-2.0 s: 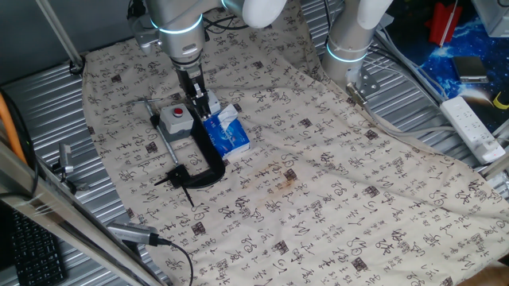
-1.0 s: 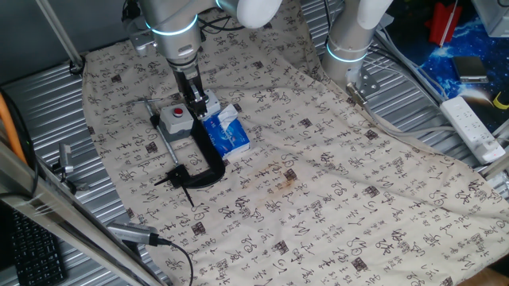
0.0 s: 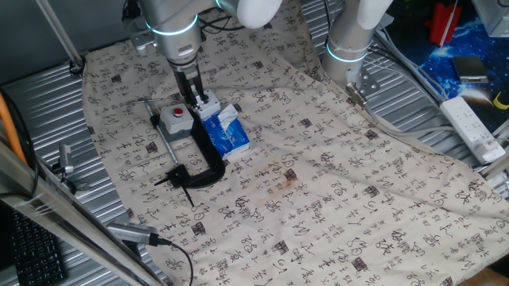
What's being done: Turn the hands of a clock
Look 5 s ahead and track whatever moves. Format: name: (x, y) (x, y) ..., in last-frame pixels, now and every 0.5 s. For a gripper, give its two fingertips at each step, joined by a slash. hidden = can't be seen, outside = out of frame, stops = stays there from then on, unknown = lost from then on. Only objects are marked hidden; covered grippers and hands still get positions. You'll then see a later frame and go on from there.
gripper: (195, 106)/(195, 106) (191, 112)/(191, 112) (189, 127)/(189, 127) (191, 142)/(191, 142) (189, 157)/(189, 157) (189, 172)/(189, 172) (192, 183)/(192, 183) stops

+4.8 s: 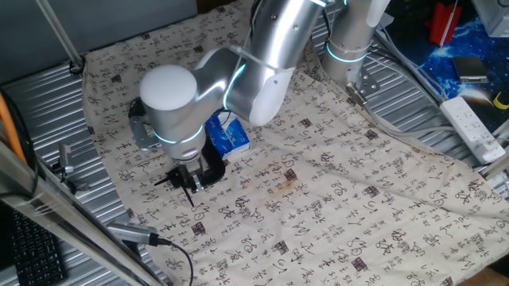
gripper: (194, 185)/(194, 185) (194, 185)/(194, 185) (195, 185)/(195, 185) (195, 187)/(195, 187) (196, 191)/(196, 191) (197, 200)/(197, 200) stops

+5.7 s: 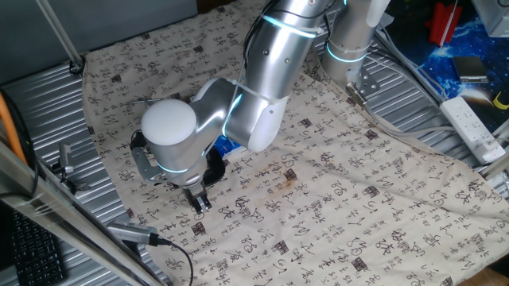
long black clock hand: (186, 191) (186, 191) (186, 191) (185, 192) (183, 192) hidden hidden hidden hidden hidden (169, 191)
gripper: (198, 204)/(198, 204) (197, 204)/(197, 204) (197, 205)/(197, 205) (195, 206)/(195, 206) (193, 207)/(193, 207) (191, 208)/(191, 208) (187, 208)/(187, 208) (183, 209)/(183, 209) (179, 209)/(179, 209) (174, 207)/(174, 207) (171, 205)/(171, 205)

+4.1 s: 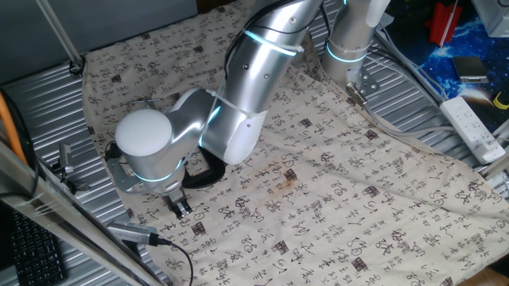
long black clock hand: hidden hidden (169, 191) (167, 190) (166, 189) (164, 188) (163, 187) (162, 185) (161, 182) stops
gripper: (178, 209)/(178, 209) (173, 207)/(173, 207) (170, 205)/(170, 205) (167, 204)/(167, 204) (164, 204)/(164, 204) (161, 203)/(161, 203) (159, 200)/(159, 200) (158, 198)/(158, 198) (156, 194)/(156, 194) (155, 193)/(155, 193) (155, 190)/(155, 190)

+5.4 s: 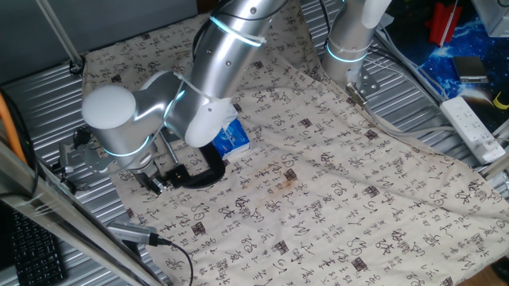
long black clock hand: (161, 178) (161, 176) (161, 175) (161, 173) (162, 171) (162, 169) (164, 166) (166, 163) (167, 162) stops
white plastic drawer box: (499, 14) (499, 14) (501, 9) (502, 13) (503, 21) (504, 29) (501, 39) (498, 50) (495, 55) (495, 68) (491, 72)
gripper: (153, 188)/(153, 188) (150, 187)/(150, 187) (150, 185)/(150, 185) (149, 183)/(149, 183) (149, 180)/(149, 180) (149, 178)/(149, 178) (151, 175)/(151, 175) (153, 171)/(153, 171) (155, 169)/(155, 169) (158, 167)/(158, 167) (159, 165)/(159, 165)

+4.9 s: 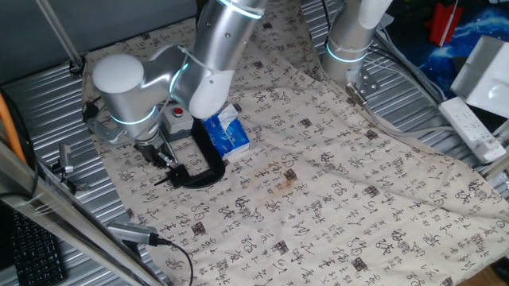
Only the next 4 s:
white plastic drawer box: (491, 75) (492, 60) (487, 48) (472, 32) (462, 22) (453, 20) stops
gripper: (158, 166)/(158, 166) (160, 163)/(160, 163) (164, 161)/(164, 161) (163, 161)/(163, 161) (162, 161)/(162, 161) (152, 166)/(152, 166) (154, 167)/(154, 167) (163, 167)/(163, 167) (188, 160)/(188, 160)

